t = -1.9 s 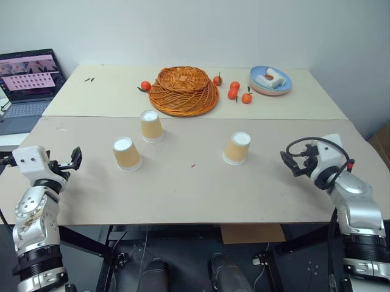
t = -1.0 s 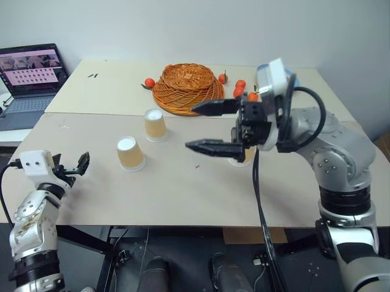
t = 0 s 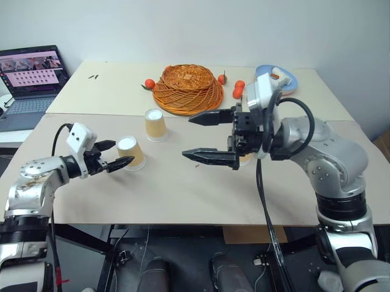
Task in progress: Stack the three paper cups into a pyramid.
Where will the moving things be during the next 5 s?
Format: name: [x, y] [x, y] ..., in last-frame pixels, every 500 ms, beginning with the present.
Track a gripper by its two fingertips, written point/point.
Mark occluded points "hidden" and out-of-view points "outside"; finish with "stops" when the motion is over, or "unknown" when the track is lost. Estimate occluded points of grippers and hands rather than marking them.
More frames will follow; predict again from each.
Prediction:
tan paper cup: [130, 154] [132, 154] [134, 154] [161, 152] [192, 159] [192, 159] [195, 159] stops
tan paper cup: [155, 125] [155, 125] [155, 125] [159, 125] [157, 125] hidden [161, 125] stops
left gripper: [135, 157]/[116, 142] [140, 153]/[123, 140] [145, 150]/[130, 137] [174, 148]/[161, 132] [206, 160]/[196, 141] [205, 148]/[197, 125] [159, 138]/[135, 134] [164, 130]/[142, 126] [170, 125]/[149, 120] [174, 122]/[153, 116] [171, 119]/[155, 116]
right gripper: [182, 153]/[188, 120] [184, 151]/[191, 120] [186, 150]/[194, 119] [187, 142]/[197, 113] [186, 132]/[200, 103] [189, 128]/[204, 100] [190, 131]/[204, 105] stops

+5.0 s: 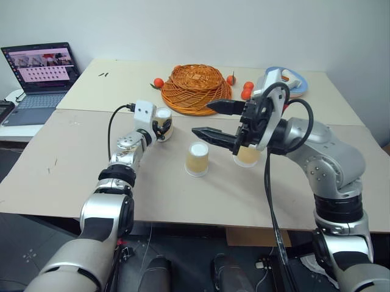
tan paper cup: [163, 125] [140, 141] [163, 162] [168, 157] [168, 158] [168, 158] [164, 158] stops
tan paper cup: [248, 151] [242, 149] [249, 150] [246, 150] [246, 150] [246, 150] [242, 148] [242, 148] [238, 148] [234, 148] [218, 142]
left gripper: [171, 119]/[155, 116] [148, 138]/[131, 130] [171, 163]/[156, 150] [171, 151]/[154, 138] [156, 131]/[135, 120] [125, 132]/[102, 130] [130, 152]/[114, 136] [141, 156]/[128, 136] [144, 156]/[131, 136] [145, 159]/[132, 138] [147, 162]/[134, 142]
right gripper: [191, 130]/[206, 105] [194, 132]/[209, 108] [196, 132]/[211, 109] [197, 131]/[213, 109] [197, 131]/[213, 109] [232, 129]/[250, 110] [254, 149]/[272, 134] [242, 149]/[259, 136] [232, 147]/[248, 134] [229, 145]/[243, 133] [214, 138]/[227, 125]

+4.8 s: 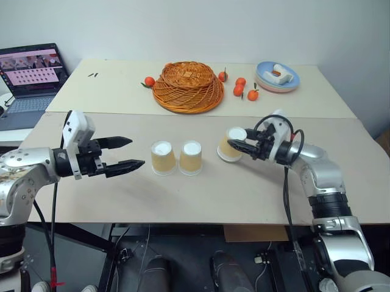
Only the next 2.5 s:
tan paper cup: [232, 145] [199, 137] [173, 131] [176, 132] stops
right gripper: [227, 141]/[241, 130] [193, 134]/[204, 118] [167, 130]/[176, 110] [169, 132]/[179, 111] [168, 112]/[178, 91] [165, 78]/[174, 58]

